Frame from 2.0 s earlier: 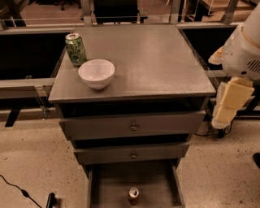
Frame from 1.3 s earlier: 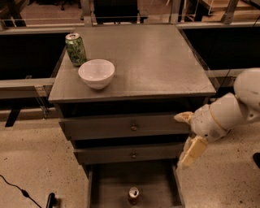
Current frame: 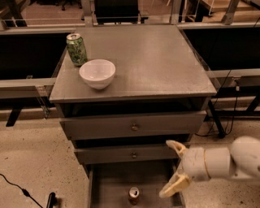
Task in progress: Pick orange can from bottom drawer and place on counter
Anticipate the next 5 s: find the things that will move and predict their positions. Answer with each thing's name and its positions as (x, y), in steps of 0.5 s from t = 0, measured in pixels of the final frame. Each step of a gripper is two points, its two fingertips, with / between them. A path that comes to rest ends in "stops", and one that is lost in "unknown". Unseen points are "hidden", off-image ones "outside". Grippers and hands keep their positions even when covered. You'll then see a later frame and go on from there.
robot gripper with yellow fingers: (167, 142)/(161, 195) (165, 151)/(159, 200) (164, 160)/(158, 205) (162, 169)/(157, 206) (159, 174)/(156, 206) (155, 176)/(152, 206) (149, 180)/(146, 206) (143, 184)/(139, 206) (138, 186)/(135, 206) (136, 185)/(132, 205) (138, 180)/(133, 206)

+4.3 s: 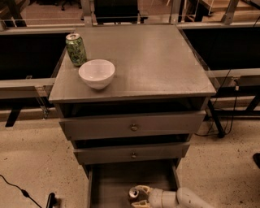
orange can: (134, 196) (134, 196) (134, 196) (134, 196) (134, 197) (136, 195) (142, 192) (145, 190) (147, 189) (151, 192) (182, 187)
robot gripper with yellow fingers: (135, 187)/(132, 204) (137, 181)/(133, 206) (137, 178)/(134, 206) (132, 184)/(129, 203) (130, 186)/(127, 200) (132, 185)/(129, 199) (137, 181)/(136, 195) (139, 180)/(139, 196) (141, 178)/(142, 196) (143, 180)/(144, 201) (175, 171)/(173, 196)

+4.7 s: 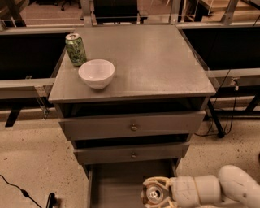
orange can: (152, 195) (197, 183) (217, 173) (218, 158) (207, 129) (196, 99) (182, 78) (169, 67) (162, 66) stops
robot gripper with yellow fingers: (144, 183)/(145, 206) (190, 165)/(187, 191) (211, 154)/(205, 180) (212, 139)/(206, 163) (203, 109)/(196, 130) (193, 79)/(186, 96) (180, 59)/(173, 72) (168, 49)/(160, 58) (159, 49)/(151, 56) (168, 44)/(149, 60) (178, 40)/(146, 63)

